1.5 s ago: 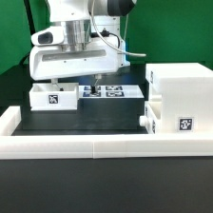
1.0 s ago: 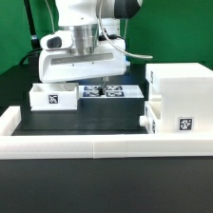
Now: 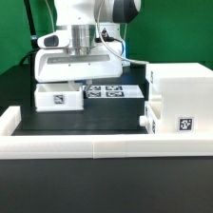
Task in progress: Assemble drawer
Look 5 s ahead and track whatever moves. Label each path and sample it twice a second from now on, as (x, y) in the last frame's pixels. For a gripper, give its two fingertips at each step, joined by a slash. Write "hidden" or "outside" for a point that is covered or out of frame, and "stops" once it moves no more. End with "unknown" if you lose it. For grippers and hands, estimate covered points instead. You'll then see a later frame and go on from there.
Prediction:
white drawer with knob: (60, 97) (64, 94) (69, 92) (70, 88) (76, 88) (85, 88) (95, 89) (104, 90) (115, 92) (125, 98) (129, 99)
gripper: (77, 98)/(82, 98) (79, 99)/(81, 98) (85, 94)/(87, 94) (88, 87)/(89, 87) (89, 86)/(90, 86) (90, 84)/(90, 84) (91, 84)/(91, 84) (102, 87)/(102, 87) (107, 88)/(107, 88) (117, 93)/(117, 92) (121, 94)/(121, 93)

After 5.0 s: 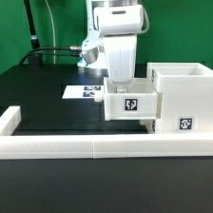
white drawer with knob: (129, 99) (130, 99) (132, 99) (134, 99) (139, 99) (144, 99) (145, 99) stops
gripper: (121, 94)/(121, 93) (127, 94)/(127, 94) (126, 95)/(126, 95) (128, 95)/(128, 95) (130, 95)/(130, 94) (135, 95)/(134, 95) (136, 95)/(134, 91) (130, 76)/(125, 69) (113, 75)/(109, 67) (111, 83)/(106, 74) (92, 92)/(90, 82)

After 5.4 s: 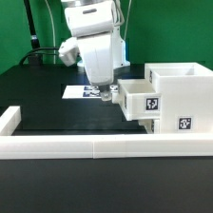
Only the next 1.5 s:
white drawer with knob: (146, 99) (168, 98) (173, 98) (175, 98)
gripper: (104, 97)/(102, 85) (127, 98)/(127, 84) (135, 97)/(135, 83) (127, 84)/(131, 73)

